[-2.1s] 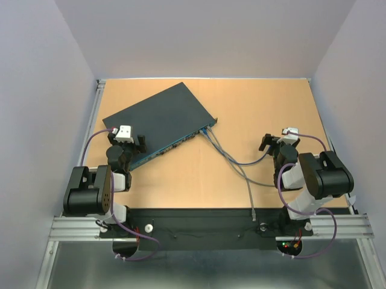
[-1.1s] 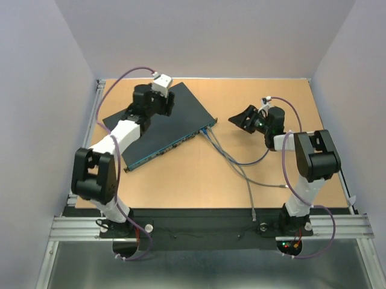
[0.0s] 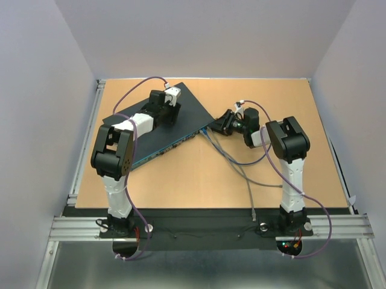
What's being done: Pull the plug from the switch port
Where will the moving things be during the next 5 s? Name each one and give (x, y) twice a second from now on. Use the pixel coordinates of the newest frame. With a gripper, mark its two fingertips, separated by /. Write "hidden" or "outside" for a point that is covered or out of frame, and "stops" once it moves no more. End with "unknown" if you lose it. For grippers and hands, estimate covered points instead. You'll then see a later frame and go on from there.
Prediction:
grey ethernet cable: (241, 173) (241, 173) (240, 174) (240, 176) (237, 169) (234, 140) (246, 111) (249, 115) (238, 142) (249, 138) (256, 134)
blue ethernet cable: (239, 163) (239, 163) (239, 163) (240, 163) (240, 161) (241, 161) (241, 154) (242, 148) (241, 161) stops
grey ethernet cable: (239, 166) (239, 166) (239, 166) (240, 166) (241, 165) (242, 164) (245, 156) (248, 149) (245, 164) stops
robot's right gripper: (207, 125)/(210, 128) (206, 126)/(208, 128) (207, 127)/(207, 127) (209, 132)/(210, 133) (228, 124)/(228, 125) (251, 91)/(252, 92) (277, 54)/(279, 54) (282, 62)/(284, 62) (267, 104)/(269, 104) (293, 102)/(294, 103) (292, 102)/(303, 111)

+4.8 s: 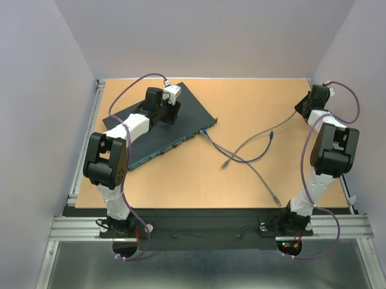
robot's left gripper: (166, 112)/(177, 118) (171, 114)/(182, 120) (171, 118)/(181, 124) stops
robot's right gripper: (299, 106)/(300, 107) (271, 102)/(286, 110) (209, 124)/(216, 126) (204, 128)/(209, 131) (203, 128)/(206, 130) (203, 128)/(204, 130) (204, 129)/(204, 129) (203, 129)/(206, 132) (202, 129)/(204, 131) (203, 129)/(203, 129) (205, 131)/(205, 131)

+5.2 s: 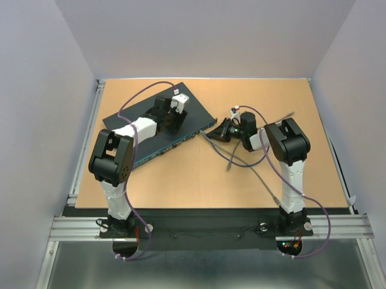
blue ethernet cable: (242, 165) (241, 162) (235, 133) (247, 97) (257, 129) (259, 146) stops
robot's right gripper: (206, 135)/(206, 135) (216, 124)/(217, 124) (242, 70)/(242, 70) (272, 38)/(272, 38) (261, 76)/(269, 81) (227, 102)/(240, 104) (203, 131)/(209, 133) (198, 129)/(201, 131) (199, 131)/(201, 133) (199, 131)/(201, 133) (199, 130)/(200, 130)

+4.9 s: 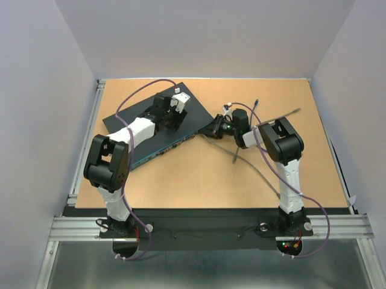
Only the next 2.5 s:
grey ethernet cable: (248, 161) (251, 168) (260, 158) (268, 139) (263, 150) (262, 152)
robot's left gripper: (170, 118)/(180, 125) (170, 121)/(180, 128) (166, 113)/(177, 120) (146, 106)/(158, 112) (128, 104)/(148, 112) (122, 117)/(143, 125)
robot's right gripper: (199, 130)/(200, 130) (202, 135)/(203, 136) (227, 105)/(228, 106) (273, 78)/(274, 79) (267, 91)/(281, 99) (270, 117)/(286, 122)

